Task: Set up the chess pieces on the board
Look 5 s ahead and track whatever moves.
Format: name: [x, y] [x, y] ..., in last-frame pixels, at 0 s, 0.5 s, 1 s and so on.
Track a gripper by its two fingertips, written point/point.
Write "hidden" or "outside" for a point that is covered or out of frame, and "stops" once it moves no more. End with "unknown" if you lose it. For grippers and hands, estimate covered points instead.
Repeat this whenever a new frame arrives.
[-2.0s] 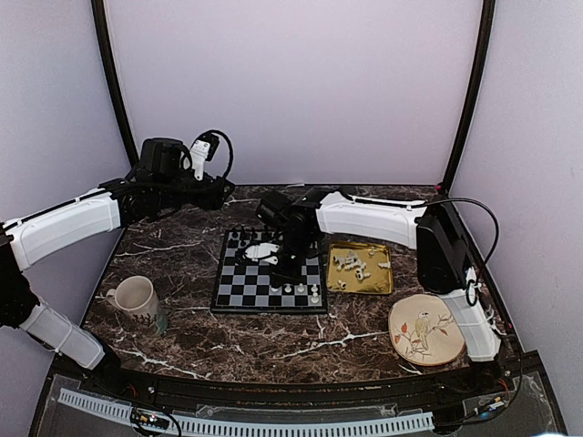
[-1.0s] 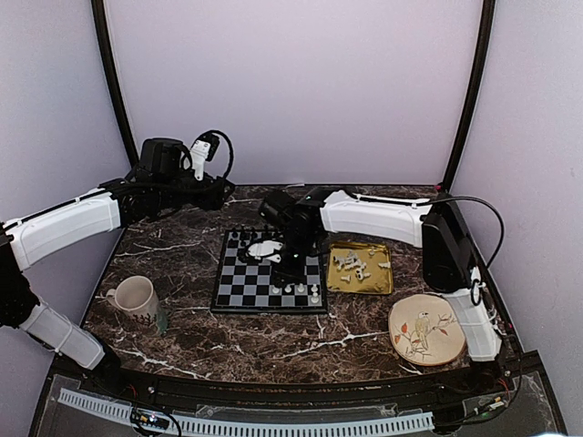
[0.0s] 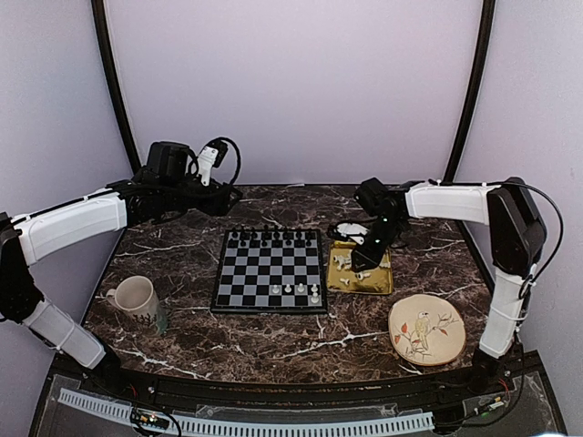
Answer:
white pawn: [343, 282] hidden hidden hidden hidden [315, 240] [302, 249] hidden hidden hidden hidden
robot's left gripper: [221, 187]/[241, 195] [221, 188]/[241, 196] [222, 188]/[242, 196] [223, 188]/[242, 196] [237, 197]/[254, 205] [284, 226]/[291, 241] [298, 236]/[300, 253] [306, 252]/[305, 267] [305, 254]/[305, 264] [303, 256]/[303, 261] [275, 244]/[276, 248]
robot's right gripper: [354, 270]/[357, 264] [344, 280]/[348, 273] [345, 283]/[348, 276] [346, 283]/[348, 277] [348, 276]/[350, 273] [316, 243]/[316, 241] [305, 251]/[304, 250] [306, 258]/[305, 257] [306, 260]/[305, 259] [307, 262]/[304, 259] [319, 260]/[320, 255]

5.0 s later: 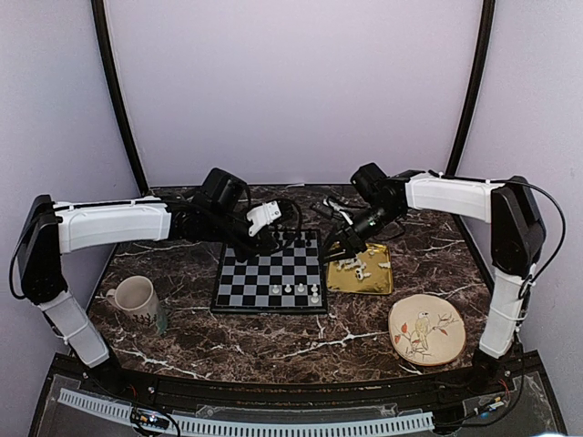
robot's left gripper: [274, 244]/[275, 247] [262, 274]/[264, 277] [261, 284]/[263, 287] [262, 285]/[265, 291] [265, 257]/[273, 271] [253, 214]/[279, 235] [240, 203]/[270, 219] [246, 209]/[273, 225] [250, 211]/[275, 228] stops
robot's right gripper: [320, 260]/[321, 255] [322, 260]/[324, 254] [322, 262]/[324, 256] [322, 265]/[324, 258] [330, 258]/[332, 251] [365, 247]/[371, 238] [373, 249]/[379, 242] [370, 247]/[374, 243] [370, 250]/[372, 247] [369, 251]/[371, 249] [365, 250]/[367, 248]

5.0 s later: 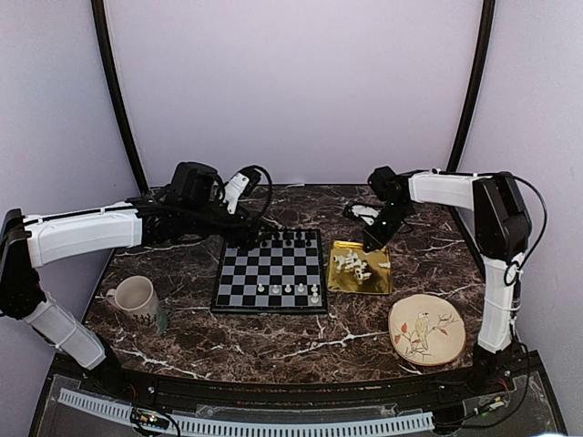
white pawn: hidden [309, 246] hidden hidden hidden hidden [249, 289] stops
robot's left gripper: [249, 214]/[273, 232] [206, 184]/[237, 194] [165, 167]/[199, 168] [166, 166]/[199, 167] [169, 166]/[201, 167] [170, 167]/[202, 169] [192, 181]/[220, 185] [203, 186]/[229, 192] stops
robot's right gripper: [365, 250]/[367, 248] [306, 239]/[307, 237] [256, 270]/[257, 268] [248, 284]/[249, 282] [248, 291]/[249, 285] [248, 288]/[251, 277] [320, 238]/[324, 230] [375, 251]/[379, 243] [381, 267]/[383, 259] [385, 268]/[386, 263] [372, 263]/[373, 261]

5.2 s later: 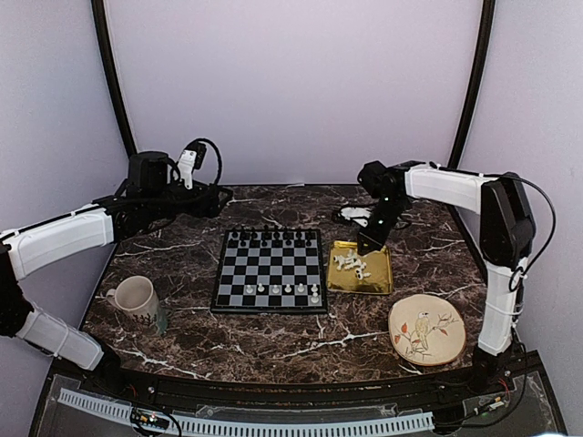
white knight: hidden [309, 246] hidden hidden [285, 261] [285, 261] [285, 261] [286, 263] [290, 250] [293, 224] [293, 229]
robot's left gripper: [207, 188]/[232, 193] [208, 190]/[233, 196] [209, 191]/[233, 197] [210, 194]/[234, 199] [229, 206]/[246, 211] [214, 190]/[236, 194] [214, 190]/[236, 194] [214, 190]/[236, 194] [221, 197]/[240, 199] [263, 217]/[271, 209] [287, 234]/[293, 227]
robot's right gripper: [360, 253]/[361, 251] [304, 246]/[305, 245] [291, 257]/[293, 255] [290, 259]/[295, 254] [305, 224]/[310, 218] [285, 263]/[291, 257] [285, 263]/[291, 257] [285, 264]/[288, 260] [297, 258]/[300, 255] [298, 232]/[300, 229] [297, 234]/[299, 230]

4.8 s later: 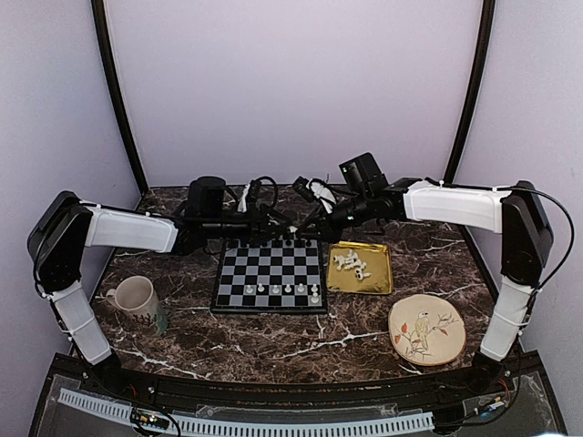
white knight: [293, 229] hidden hidden [303, 258] [302, 290] [302, 297] stops
robot's left gripper: [284, 231]/[291, 223] [291, 233]/[295, 228] [295, 230]/[296, 228] [304, 251]/[305, 252] [305, 283]/[306, 285] [303, 292]/[304, 294] [302, 294]/[303, 296] [302, 292]/[305, 297] [302, 273]/[308, 284] [285, 241]/[296, 254] [275, 225]/[289, 239]
robot's right gripper: [298, 234]/[300, 231] [297, 235]/[299, 231] [297, 237]/[301, 231] [339, 208]/[345, 202] [337, 210]/[343, 203] [337, 210]/[342, 203] [336, 212]/[342, 206] [336, 215]/[341, 209] [341, 211]/[347, 203] [359, 233]/[365, 225] [347, 250]/[353, 242]

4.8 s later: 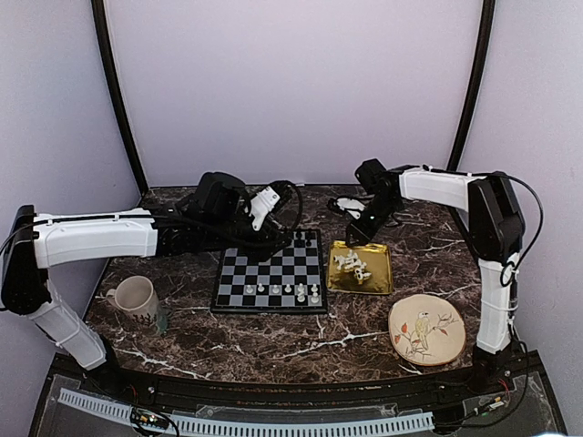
white pawn: [352, 254] [352, 254] [328, 254] [289, 253] [254, 257] [240, 279] [237, 285] stops
robot's left gripper: [276, 228]/[289, 242] [275, 226]/[289, 239] [275, 225]/[288, 239] [227, 191]/[245, 199] [187, 168]/[208, 171] [185, 165]/[207, 169] [186, 166]/[207, 169] [187, 166]/[208, 169] [187, 166]/[208, 169] [209, 183]/[227, 189] [227, 195]/[243, 202]
robot's right gripper: [348, 245]/[355, 238] [349, 255]/[353, 251] [350, 251]/[350, 250] [318, 228]/[319, 226] [253, 261]/[253, 259] [241, 280]/[242, 277] [238, 285]/[239, 282] [237, 292]/[240, 281] [244, 278]/[248, 266] [330, 250]/[335, 243] [365, 254]/[369, 248]

